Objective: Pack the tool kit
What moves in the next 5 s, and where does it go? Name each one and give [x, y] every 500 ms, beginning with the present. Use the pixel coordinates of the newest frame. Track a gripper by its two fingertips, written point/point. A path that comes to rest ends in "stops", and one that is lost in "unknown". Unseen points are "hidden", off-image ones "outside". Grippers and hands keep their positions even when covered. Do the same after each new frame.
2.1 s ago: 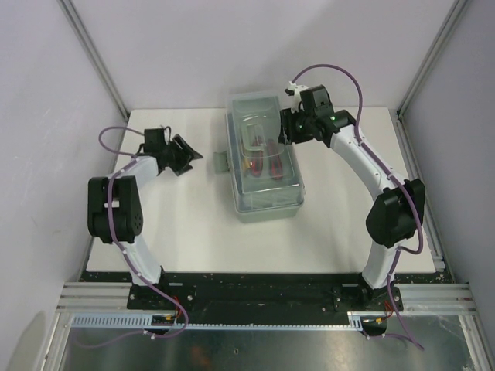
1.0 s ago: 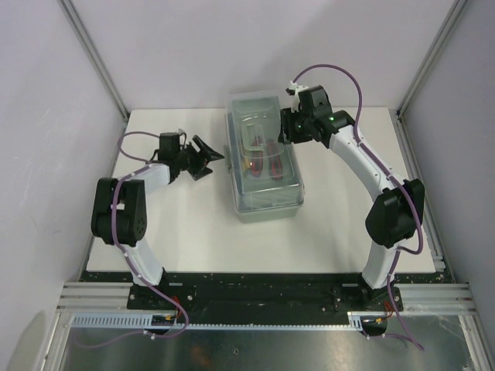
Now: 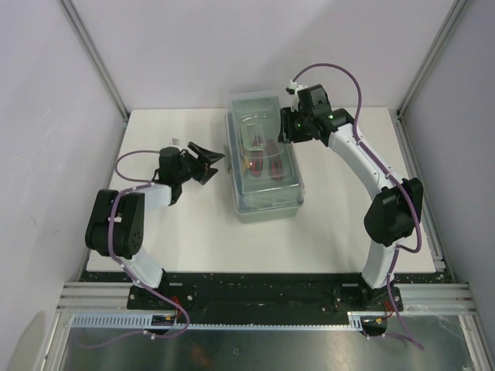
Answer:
robot's left gripper: [217, 169]/[223, 156] [224, 165]/[228, 155] [222, 162]/[226, 153] [215, 163]/[218, 156] [205, 168]/[207, 160] [217, 163]/[220, 153] [226, 159]/[227, 150] stops

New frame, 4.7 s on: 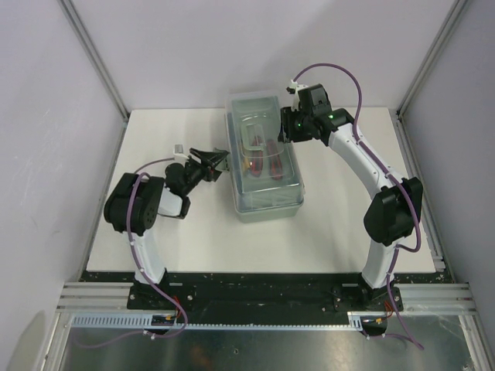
robot's left gripper: [227, 161]/[227, 152] [226, 162]/[227, 153] [225, 162]/[227, 155] [223, 159]/[227, 153] [229, 143]/[233, 140] [227, 145]/[235, 139] [215, 154]/[226, 145] [218, 159]/[223, 153] [218, 159]/[223, 153] [221, 154]/[222, 152] [222, 159]/[222, 159]

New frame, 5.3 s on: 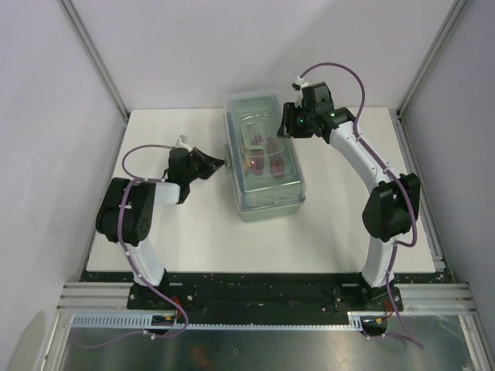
green toolbox with clear lid: [264, 156] [264, 156] [263, 156] [262, 155] [261, 154] [260, 153] [260, 153] [257, 154] [258, 161] [264, 166] [264, 166]
robot's left gripper: [223, 161]/[223, 161] [222, 164]/[222, 164] [224, 160]/[225, 160] [226, 160]/[226, 160] [227, 158]/[227, 158] [221, 160]/[224, 158] [201, 149]/[218, 140] [212, 143]/[227, 138] [198, 140]/[216, 135] [156, 161]/[182, 155] [150, 179]/[176, 172]
robot's right gripper: [279, 138]/[290, 137] [279, 137]/[289, 137] [278, 137]/[289, 137] [277, 138]/[287, 138] [274, 137]/[284, 137] [274, 135]/[284, 135] [274, 133]/[290, 135] [273, 137]/[286, 139] [262, 148]/[277, 150] [334, 145]/[359, 152] [362, 165]/[388, 175]

